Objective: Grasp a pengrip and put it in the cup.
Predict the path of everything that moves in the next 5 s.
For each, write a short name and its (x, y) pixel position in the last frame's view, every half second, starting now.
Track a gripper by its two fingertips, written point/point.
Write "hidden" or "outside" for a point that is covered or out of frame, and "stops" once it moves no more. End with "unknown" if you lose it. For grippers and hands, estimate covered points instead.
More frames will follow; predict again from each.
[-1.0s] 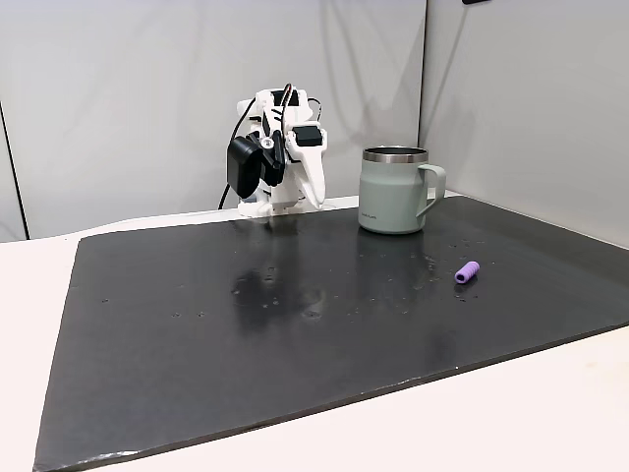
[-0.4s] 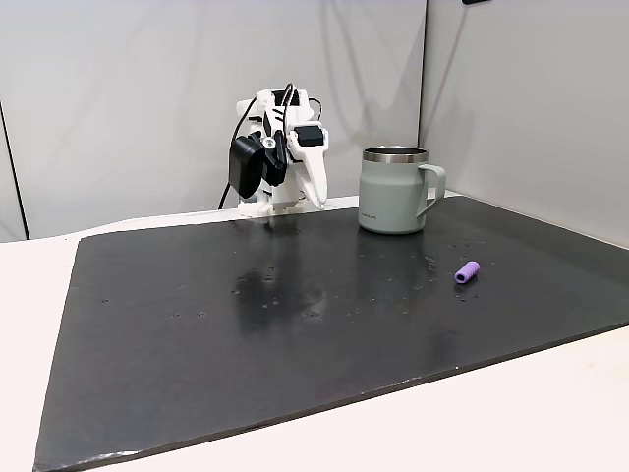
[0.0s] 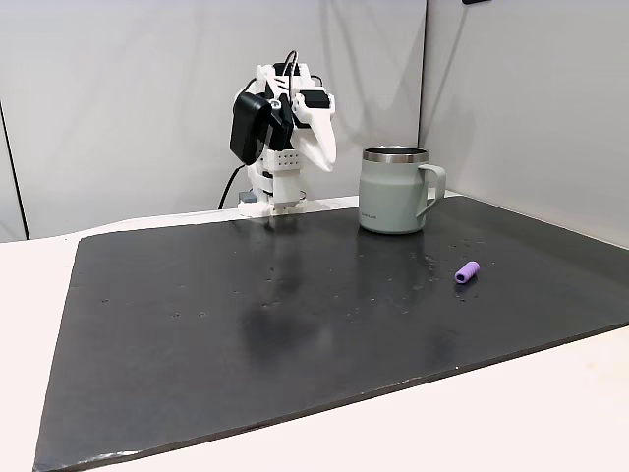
purple pen grip: (467, 272) (467, 272) (467, 272) (467, 272) (467, 272) (467, 272) (467, 272) (465, 272) (464, 260) (471, 200) (478, 140)
white robot gripper: (329, 171)/(333, 163) (357, 156)/(360, 150) (394, 181)/(399, 176) (420, 204)/(428, 200) (435, 223)/(467, 220) (447, 246)/(489, 245) (441, 268)/(480, 270) (445, 274)/(473, 275) (451, 264)/(470, 263) (457, 203)/(474, 201) (462, 143)/(479, 139)

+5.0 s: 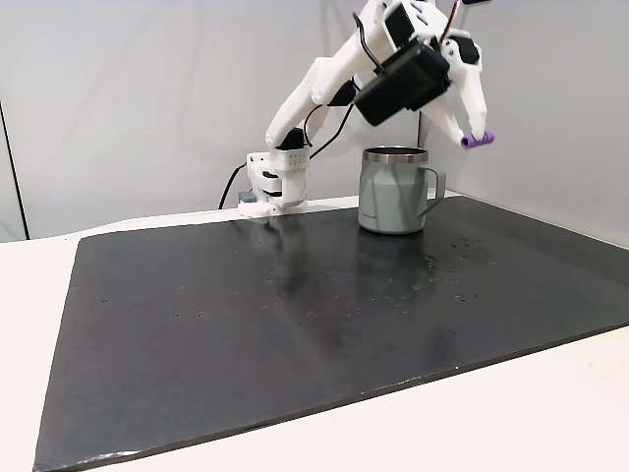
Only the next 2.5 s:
purple pen grip: (478, 140) (448, 133) (419, 126) (394, 122) (387, 132) hidden
white robot gripper: (462, 143)/(479, 139) (435, 136)/(451, 132) (409, 129)/(424, 125) (386, 126)/(400, 122) (377, 135)/(393, 133) (373, 137)/(412, 134)

